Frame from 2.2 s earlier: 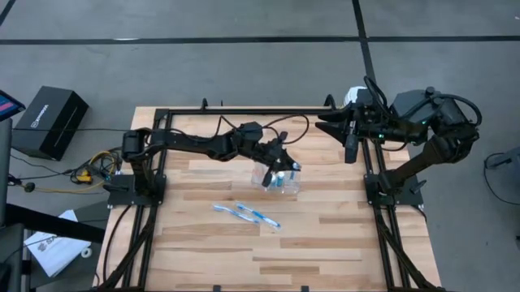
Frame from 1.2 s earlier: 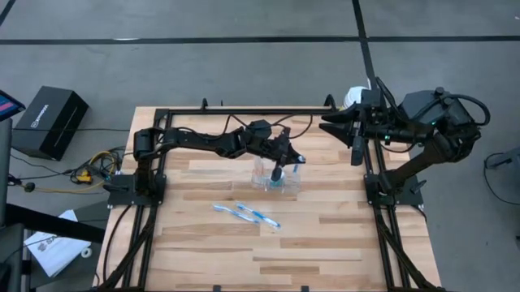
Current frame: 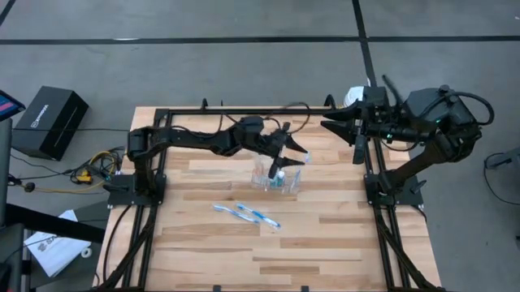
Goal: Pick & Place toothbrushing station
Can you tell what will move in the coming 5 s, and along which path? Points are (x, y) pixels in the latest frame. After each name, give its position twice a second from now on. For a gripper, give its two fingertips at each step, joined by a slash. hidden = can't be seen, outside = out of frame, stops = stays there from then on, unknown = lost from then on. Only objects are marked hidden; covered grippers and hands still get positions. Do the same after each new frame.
blue and white toothbrush: (236, 214) (236, 214) (236, 214) (236, 214) (236, 214) (236, 214) (236, 214) (236, 213) (236, 212) (237, 182) (251, 170)
robot's left gripper: (307, 153)/(305, 163) (267, 88)/(265, 97) (210, 101)/(212, 110) (208, 166)/(208, 173) (211, 195)/(211, 202) (219, 200)/(218, 210) (221, 204)/(220, 212) (220, 210)/(220, 211) (220, 214)/(220, 214) (219, 194)/(219, 194) (234, 178)/(234, 178)
robot's right gripper: (321, 123)/(322, 116) (325, 107)/(327, 99) (308, 119)/(310, 111) (310, 118)/(311, 109) (309, 113)/(311, 104) (310, 110)/(311, 102) (310, 113)/(311, 104) (310, 112)/(311, 104) (311, 108)/(312, 99) (297, 114)/(299, 106) (271, 153)/(270, 145)

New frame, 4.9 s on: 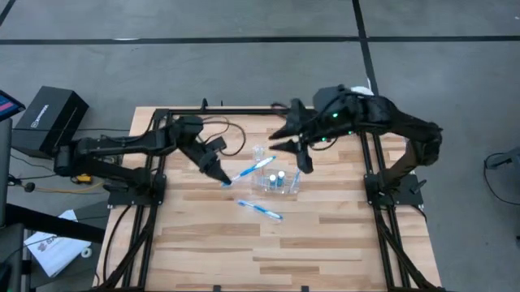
blue and white toothbrush: (248, 171) (265, 165) (271, 166) (273, 169) (273, 168) (273, 165) (274, 163) (274, 158) (264, 99) (251, 90) (247, 99)
robot's left gripper: (230, 183)/(230, 183) (248, 175)/(248, 174) (255, 174)/(255, 174) (255, 178)/(255, 178) (257, 173)/(257, 173) (257, 173)/(257, 172) (259, 172)/(258, 171) (259, 144)/(255, 143) (239, 91)/(234, 94) (203, 79)/(196, 85) (208, 79)/(203, 85)
robot's right gripper: (270, 146)/(270, 138) (272, 169)/(270, 161) (274, 176)/(272, 168) (270, 172)/(268, 164) (271, 175)/(268, 168) (268, 171)/(266, 166) (267, 167)/(266, 165) (271, 163)/(271, 162) (256, 102)/(256, 101) (244, 75)/(244, 74) (247, 94)/(247, 93)

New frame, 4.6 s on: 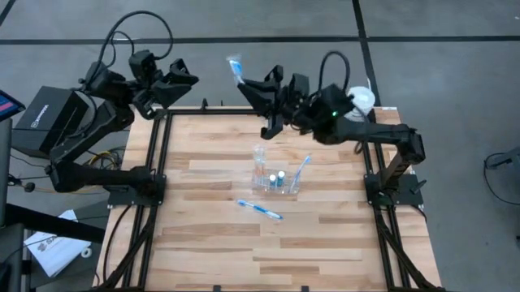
blue and white toothbrush: (248, 91) (247, 101) (245, 111) (240, 116) (239, 118) (239, 117) (239, 117) (239, 119) (238, 122) (244, 130) (260, 146)
robot's left gripper: (199, 78)/(192, 85) (213, 80)/(208, 86) (219, 85)/(213, 91) (224, 89)/(217, 97) (239, 95)/(231, 103) (237, 93)/(232, 100) (235, 95)/(233, 97) (234, 100)/(233, 101) (231, 101)/(230, 101) (243, 120)/(243, 120) (283, 156)/(283, 157)
robot's right gripper: (240, 83)/(241, 81) (244, 98)/(244, 97) (237, 104)/(237, 103) (232, 109)/(232, 108) (230, 112)/(230, 110) (230, 111)/(230, 110) (230, 113)/(229, 112) (231, 121)/(229, 111) (240, 118)/(238, 108) (263, 107)/(262, 97) (294, 105)/(293, 95)

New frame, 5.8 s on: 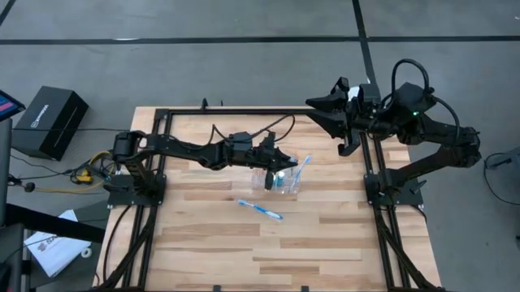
blue and white toothbrush: (287, 173) (287, 175) (287, 178) (289, 180) (290, 181) (290, 181) (300, 185) stops
robot's left gripper: (297, 162)/(297, 163) (299, 164)/(299, 165) (294, 168)/(294, 169) (296, 170)/(296, 171) (296, 173)/(296, 178) (297, 167)/(297, 179) (297, 141)/(295, 155) (246, 129)/(247, 140) (219, 164)/(220, 173) (233, 195)/(232, 204) (239, 199)/(238, 208)

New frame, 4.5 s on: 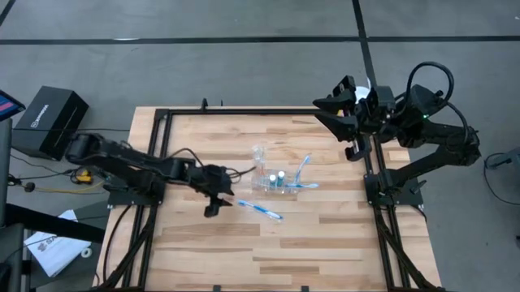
blue and white toothbrush: (260, 209) (260, 209) (260, 209) (260, 209) (260, 211) (261, 213) (261, 214) (263, 193) (266, 172) (266, 163) (265, 162)
robot's left gripper: (233, 195)/(232, 204) (239, 199)/(238, 208) (239, 198)/(238, 207) (240, 193)/(239, 202) (239, 199)/(238, 207) (238, 203)/(238, 204) (238, 208)/(238, 208) (243, 197)/(243, 197) (249, 175)/(249, 175) (234, 128)/(234, 128) (242, 135)/(242, 135)
robot's right gripper: (316, 114)/(313, 103) (316, 111)/(314, 101) (316, 111)/(314, 101) (316, 111)/(314, 101) (316, 111)/(314, 101) (317, 110)/(315, 100) (319, 109)/(317, 99) (320, 108)/(317, 98) (292, 114)/(291, 104) (287, 114)/(287, 105) (263, 132)/(263, 124)

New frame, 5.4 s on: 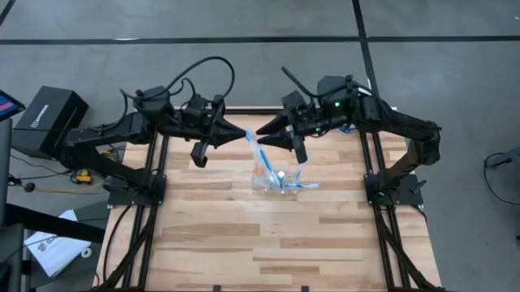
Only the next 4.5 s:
blue and white toothbrush: (264, 161) (262, 161) (259, 161) (260, 158) (265, 158) (267, 156) (269, 148) (270, 134) (271, 128) (274, 131)
robot's left gripper: (246, 134)/(246, 134) (245, 133)/(245, 133) (251, 133)/(251, 133) (250, 130)/(250, 130) (258, 132)/(258, 132) (259, 132)/(259, 132) (258, 127)/(258, 127) (248, 114)/(247, 115) (238, 100)/(238, 104) (237, 105)/(236, 109)
robot's right gripper: (258, 142)/(257, 134) (258, 141)/(257, 134) (258, 145)/(255, 136) (259, 146)/(256, 137) (258, 144)/(256, 136) (258, 142)/(256, 137) (257, 135)/(257, 134) (258, 129)/(258, 129) (265, 103)/(265, 103) (268, 125)/(268, 125)

